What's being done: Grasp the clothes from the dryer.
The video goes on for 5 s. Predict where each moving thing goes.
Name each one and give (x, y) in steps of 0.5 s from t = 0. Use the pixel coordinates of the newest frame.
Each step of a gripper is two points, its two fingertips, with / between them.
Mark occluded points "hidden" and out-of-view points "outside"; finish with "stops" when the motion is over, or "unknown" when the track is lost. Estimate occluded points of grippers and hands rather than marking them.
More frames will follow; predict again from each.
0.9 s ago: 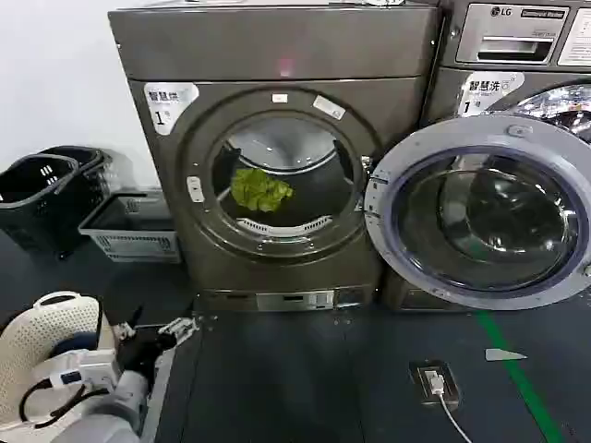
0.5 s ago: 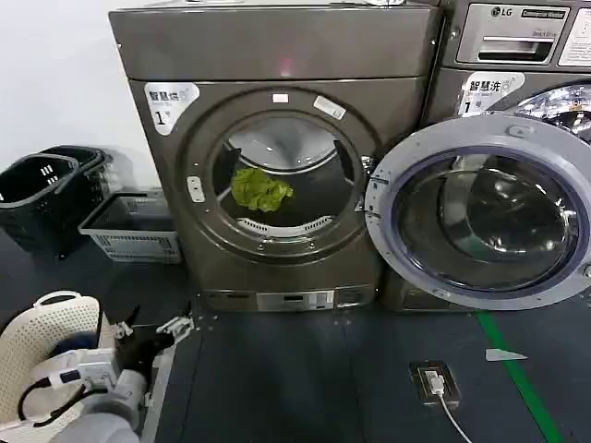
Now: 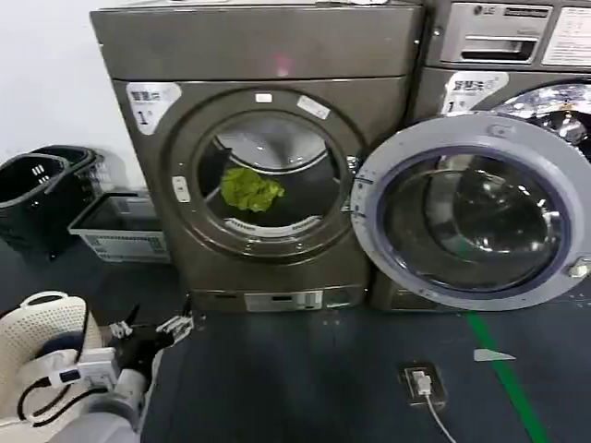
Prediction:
green cloth: (250, 189) (239, 190) (229, 191) (227, 192) (224, 197) (223, 206) (217, 214) (214, 223) (212, 232) (211, 241) (210, 252)
robot gripper: (138, 304)/(188, 299) (139, 303)/(190, 299) (141, 302)/(192, 298) (145, 298)/(195, 295) stops

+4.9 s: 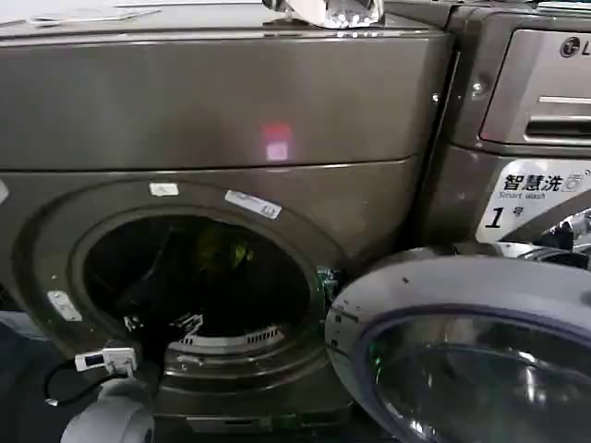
green cloth: (211, 249) (207, 264) stops
robot gripper: (149, 300)/(199, 297) (149, 299)/(199, 296) (142, 284)/(191, 282) (135, 270)/(183, 268) (146, 259)/(193, 259) (165, 253)/(212, 254) (170, 257)/(216, 261) (169, 264)/(212, 270) (170, 269)/(208, 275) (178, 271)/(204, 275) (187, 264)/(200, 266)

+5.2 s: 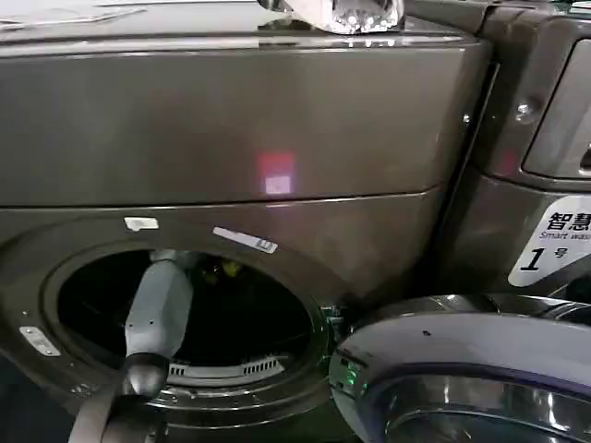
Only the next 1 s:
robot gripper: (190, 260)/(199, 262) (199, 241)/(207, 243) (198, 234)/(205, 236)

